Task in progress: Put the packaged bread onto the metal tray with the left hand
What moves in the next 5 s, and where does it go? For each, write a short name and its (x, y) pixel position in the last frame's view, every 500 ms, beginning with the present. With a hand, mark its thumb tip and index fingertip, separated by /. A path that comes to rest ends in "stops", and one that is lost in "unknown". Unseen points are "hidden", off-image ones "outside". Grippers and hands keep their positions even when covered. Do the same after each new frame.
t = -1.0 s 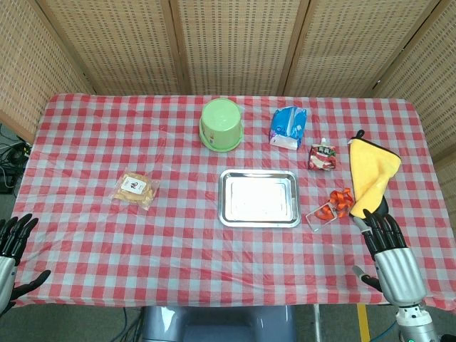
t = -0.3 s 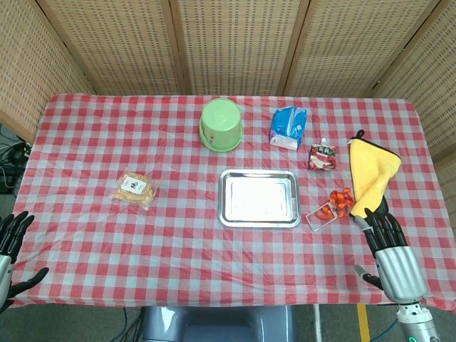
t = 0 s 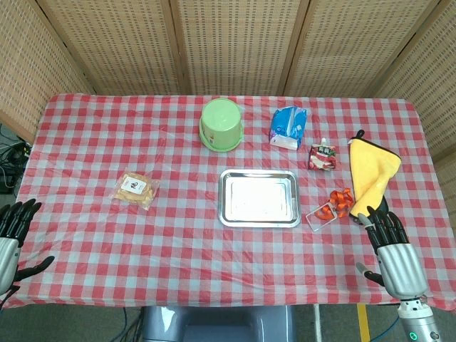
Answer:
packaged bread in clear wrapper: (135, 189) (135, 189) (135, 189) (135, 189) (136, 189) (137, 189) (138, 185) (169, 173) (228, 176) (258, 188) (260, 206)
left robot hand: (53, 258)/(41, 204) (75, 225)/(74, 171) (93, 207)/(103, 160) (112, 207)/(126, 164) (127, 204)/(141, 167) (130, 194)/(141, 174) (132, 185)/(140, 170) (159, 172)/(169, 157) (217, 172)/(227, 157) (248, 185)/(261, 165) (240, 199)/(263, 159)
right robot hand: (358, 264)/(359, 214) (358, 263)/(359, 213) (356, 263)/(356, 214) (356, 263)/(355, 214) (356, 263)/(355, 214) (357, 263)/(357, 213) (357, 263)/(358, 213) (366, 259)/(371, 207) (378, 253)/(389, 200) (383, 252)/(399, 199) (385, 252)/(401, 199)

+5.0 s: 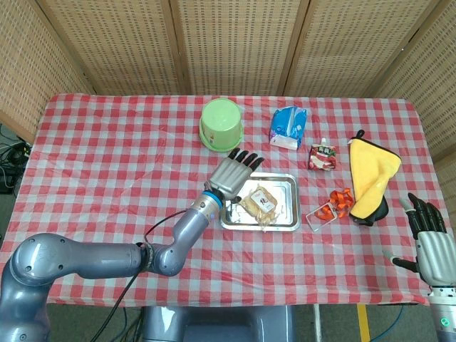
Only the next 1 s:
left robot hand: (240, 199)/(263, 159) (172, 178)/(187, 132) (84, 221)/(81, 170)
right robot hand: (385, 252)/(401, 199) (383, 252)/(398, 200) (374, 255)/(384, 202)

